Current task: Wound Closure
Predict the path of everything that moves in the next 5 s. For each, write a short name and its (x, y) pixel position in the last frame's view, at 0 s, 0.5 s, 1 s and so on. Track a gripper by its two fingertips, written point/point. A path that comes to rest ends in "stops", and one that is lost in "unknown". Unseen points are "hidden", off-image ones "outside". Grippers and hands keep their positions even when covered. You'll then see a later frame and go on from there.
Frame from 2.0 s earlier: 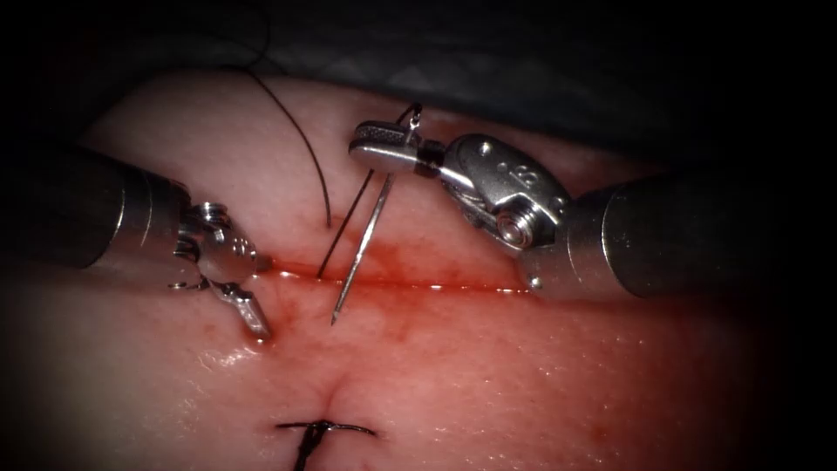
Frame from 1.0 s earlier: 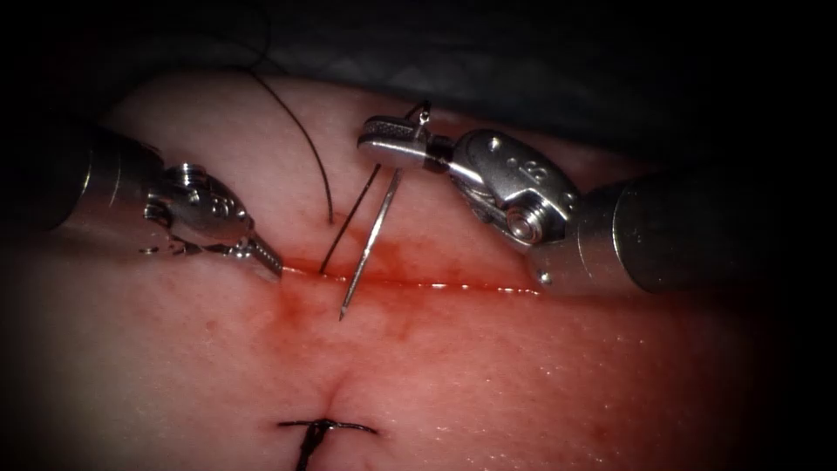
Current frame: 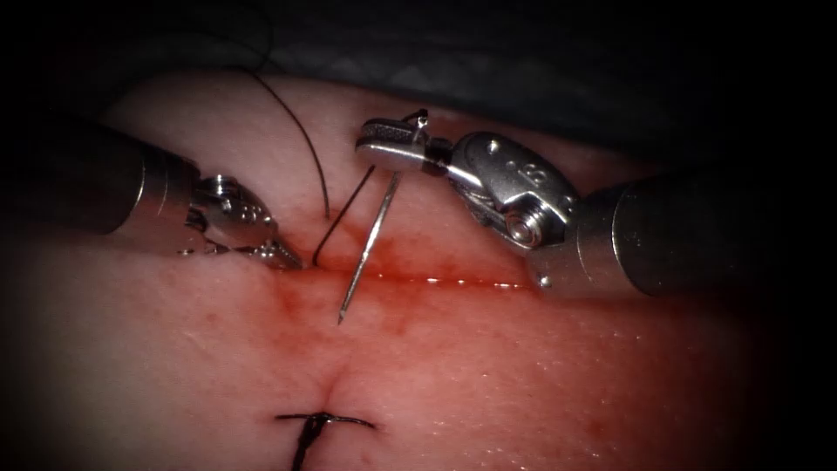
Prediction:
curved metal suture needle: (378, 222) (365, 230) (364, 234) (368, 217) (348, 202) (321, 204) (292, 220) (288, 228) (302, 230) (307, 228) (313, 225)
black suture thread: (311, 149) (299, 150) (298, 149) (297, 147) (288, 147) (281, 143) (279, 139) (279, 143) (292, 141) (298, 140) (303, 138)
left gripper: (302, 264)/(296, 271) (292, 268)/(285, 275) (296, 267)/(285, 275) (296, 263)/(284, 273) (296, 254)/(280, 274) (293, 249)/(277, 275) (289, 249)/(275, 275) (286, 250)/(271, 276) (275, 253)/(268, 267) (269, 257)/(264, 294) (262, 286)/(258, 302)
right gripper: (357, 147)/(362, 128) (344, 154)/(351, 136) (343, 158)/(349, 139) (349, 141)/(357, 119) (330, 134)/(338, 110) (298, 148)/(306, 124) (259, 181)/(267, 157) (255, 192)/(262, 169) (271, 195)/(277, 171) (274, 192)/(281, 169) (281, 189)/(288, 166)

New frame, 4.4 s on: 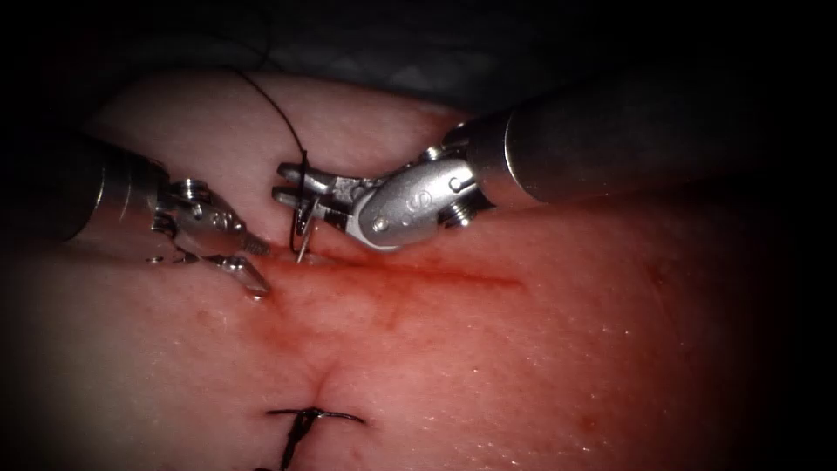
curved metal suture needle: (306, 229) (311, 226) (321, 222) (322, 223) (324, 222) (324, 219) (323, 216) (329, 212) (334, 209) (339, 211) (340, 216)
black suture thread: (297, 140) (303, 139) (300, 137) (301, 136) (302, 135) (303, 131) (304, 127) (307, 123) (309, 122) (311, 126) (313, 131)
left gripper: (271, 251)/(265, 293) (262, 280)/(258, 297) (264, 309)/(258, 321) (264, 326)/(258, 336) (268, 332)/(262, 343) (270, 331)/(264, 344) (272, 329)/(265, 343) (270, 327)/(265, 340) stops
right gripper: (273, 192)/(280, 169) (279, 191)/(285, 167) (292, 180)/(299, 158) (291, 183)/(299, 161) (291, 174)/(299, 156) (291, 161)/(301, 144) (289, 148)/(302, 131) (295, 142)/(308, 126) (301, 137)/(314, 124) (305, 143)/(314, 136) (305, 154)/(310, 150)

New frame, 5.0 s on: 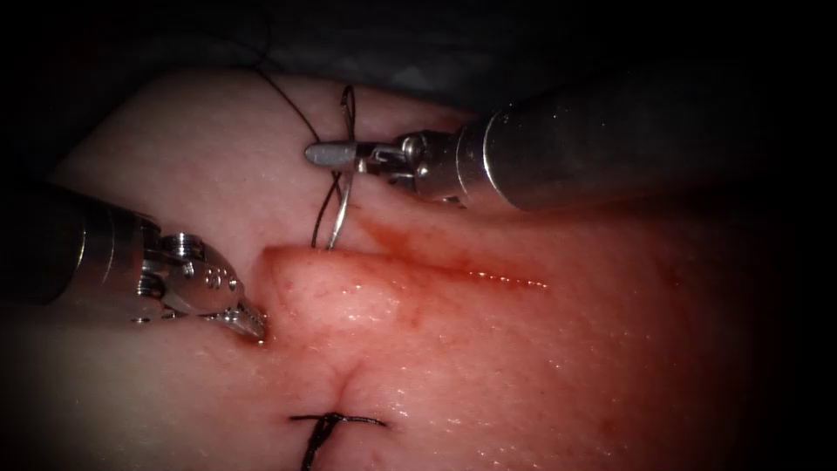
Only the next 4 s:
curved metal suture needle: (340, 216) (336, 229) (323, 243) (310, 258) (300, 276) (295, 291) (293, 302) (288, 313) (283, 325)
black suture thread: (313, 131) (299, 143) (288, 148) (279, 155) (276, 163) (277, 169) (277, 174) (275, 178) (274, 182)
left gripper: (265, 326)/(262, 340) (263, 332)/(258, 345) (258, 340)/(253, 354) (255, 348)/(249, 361) (256, 355)/(249, 368) (255, 362)/(247, 374) (252, 368)/(243, 381) (249, 375)/(239, 387) (246, 382)/(236, 394)
right gripper: (305, 154)/(310, 150) (301, 173)/(305, 178) (284, 195)/(288, 201) (269, 219)/(273, 226) (258, 245)/(263, 253) (253, 265)/(258, 273) (252, 277)/(256, 284) (248, 290)/(252, 297) (244, 302)/(248, 310)

